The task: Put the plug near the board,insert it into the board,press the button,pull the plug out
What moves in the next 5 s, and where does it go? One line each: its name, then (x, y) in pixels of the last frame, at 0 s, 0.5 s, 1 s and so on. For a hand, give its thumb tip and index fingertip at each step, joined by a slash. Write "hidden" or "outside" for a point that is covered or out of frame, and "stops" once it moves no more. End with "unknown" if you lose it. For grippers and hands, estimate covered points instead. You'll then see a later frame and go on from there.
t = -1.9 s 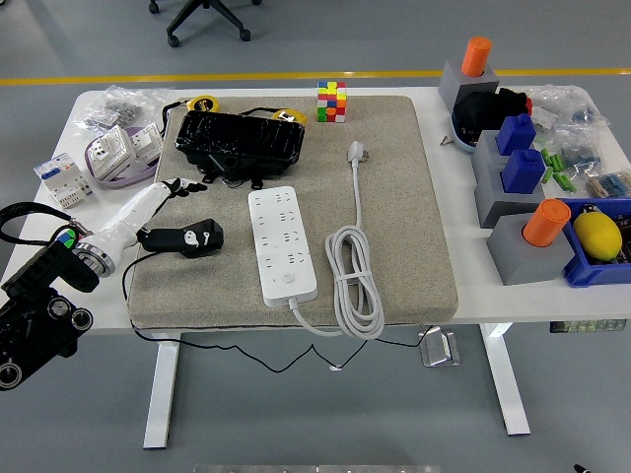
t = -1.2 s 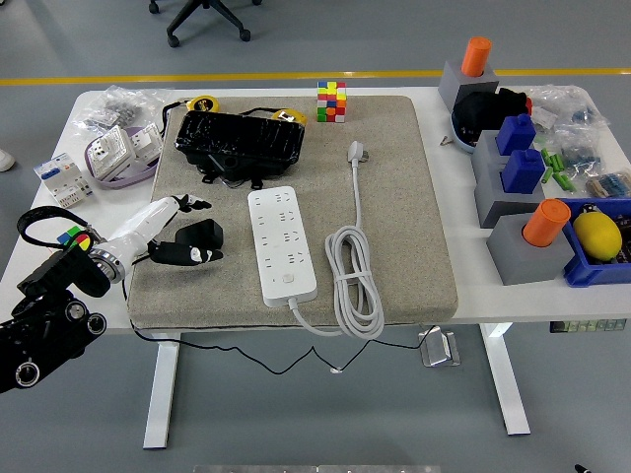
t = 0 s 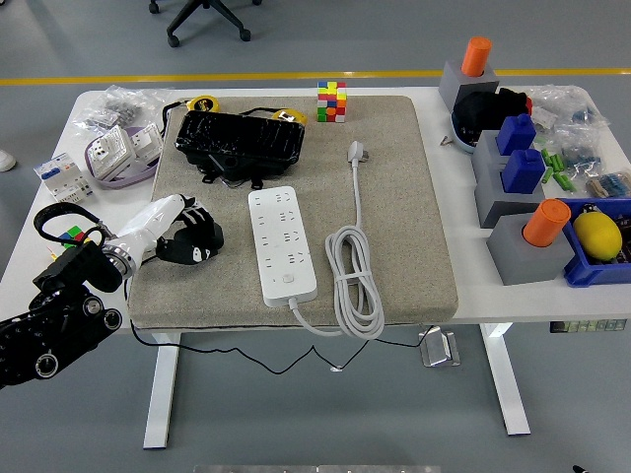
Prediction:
black power adapter: (199, 240) (201, 235) (232, 217) (245, 231) (247, 235) (246, 238) (243, 239) stops
left robot hand: (217, 251)/(214, 230) (218, 246)/(216, 224) (248, 232)/(246, 204) (260, 244)/(258, 217) (264, 248)/(262, 221) (261, 251)/(260, 224) (258, 252)/(256, 225) (259, 252)/(258, 226) (257, 259)/(260, 218) (268, 244)/(259, 194) (271, 221)/(249, 166)
human hand on the left: outside outside outside outside outside outside (67, 9)/(76, 22) (206, 8)/(210, 23) (301, 159)/(292, 193) (313, 177)/(292, 213) (316, 177)/(293, 213)

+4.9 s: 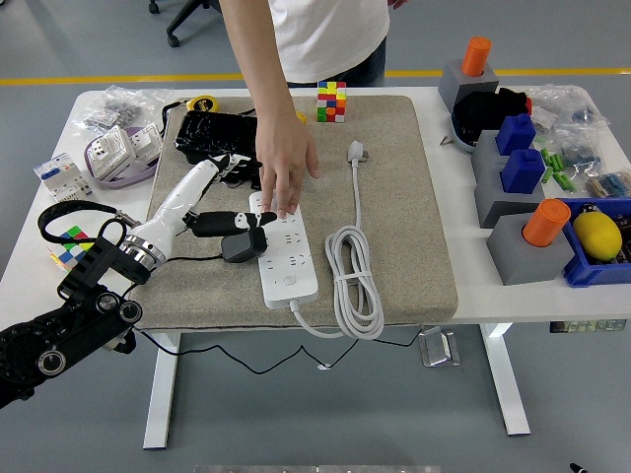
left robot hand: (276, 216)/(251, 159) (251, 239)/(238, 193) (262, 259)/(245, 216) (272, 274)/(252, 233) (281, 269)/(262, 228) (294, 266)/(275, 224) (305, 269)/(288, 224) (317, 281)/(303, 232) (327, 282)/(313, 233) (331, 261)/(319, 210) (320, 287)/(321, 238)
human hand on the left: (318, 177)/(293, 213) (309, 177)/(292, 213) (305, 177)/(292, 213) (302, 178)/(292, 213) (303, 179)/(293, 213) (303, 179)/(293, 213) (302, 179)/(292, 213) stops
human hand on the right: (389, 3)/(395, 8) (375, 5)/(378, 10) (372, 5)/(375, 10) (371, 5)/(373, 11) (372, 6)/(374, 12) (373, 6)/(375, 12) (372, 6)/(374, 12) stops

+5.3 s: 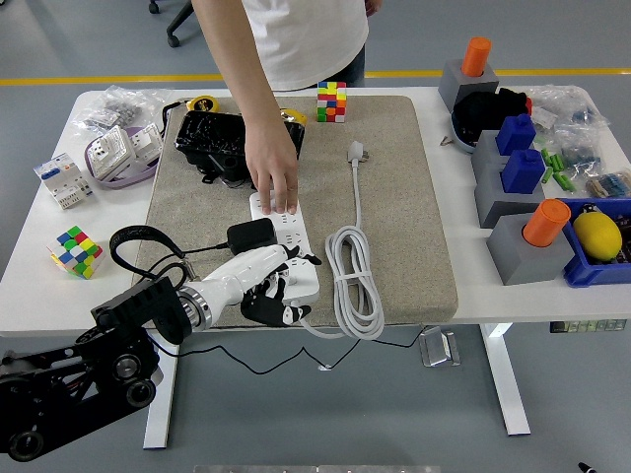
left robot hand: (311, 309)/(321, 263) (289, 323)/(305, 274) (281, 326)/(297, 277) (279, 328)/(296, 280) (277, 330)/(295, 282) (306, 300)/(317, 252) (317, 252)/(313, 230) (318, 242)/(311, 226) (317, 253)/(311, 236) (297, 303)/(304, 261) (282, 320)/(295, 278)

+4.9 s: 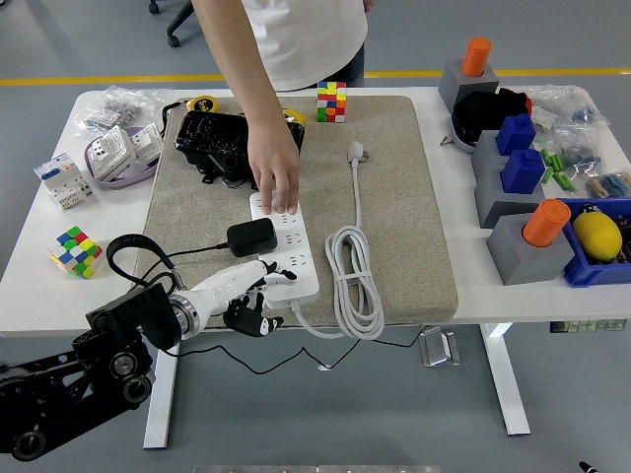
black power adapter: (251, 236) (251, 236) (251, 236) (251, 236) (251, 236) (252, 236) (252, 236) (256, 233) (221, 222) (205, 231) (206, 240)
left robot hand: (283, 320)/(296, 278) (279, 321)/(293, 281) (291, 312)/(303, 273) (301, 250)/(297, 219) (286, 242)/(274, 207) (273, 250)/(264, 215) (273, 249)/(266, 223) (277, 246)/(270, 220) (243, 235)/(229, 205) (227, 241)/(217, 212) (232, 233)/(215, 196)
human hand on the left: (295, 179)/(293, 213) (295, 179)/(293, 213) (296, 179)/(293, 213) (296, 179)/(293, 213) (295, 179)/(293, 213) (297, 179)/(293, 213) (297, 179)/(293, 214) (298, 180)/(294, 215) (300, 188)/(294, 215) (247, 121)/(240, 137) (168, 17)/(161, 27)
human hand on the right: (364, 6)/(366, 12) (364, 6)/(366, 12) (364, 6)/(366, 12) (364, 7)/(366, 13) (363, 7)/(365, 13) (364, 7)/(366, 13) (364, 7)/(366, 13) (364, 6)/(366, 12) (362, 6)/(364, 12) (362, 24)/(366, 31) (281, 53)/(289, 63)

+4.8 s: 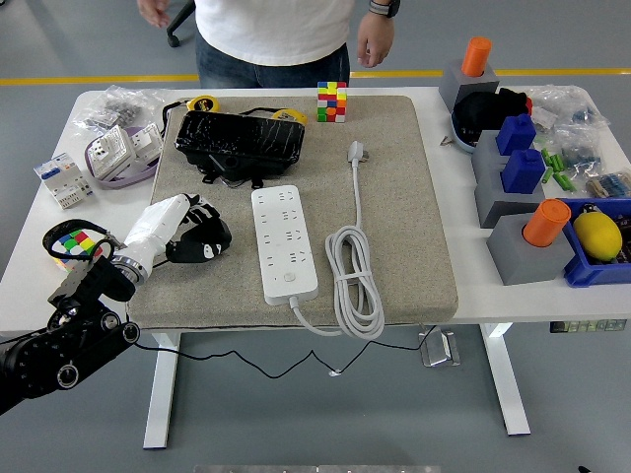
left robot hand: (228, 245)/(219, 215) (238, 214)/(209, 167) (171, 149)/(155, 140) (158, 148)/(146, 142) (146, 148)/(136, 145) (136, 146)/(128, 144) (130, 139)/(122, 138) stops
human hand on the right: (360, 56)/(367, 66) (162, 49)/(173, 58) outside outside outside outside outside outside outside outside outside

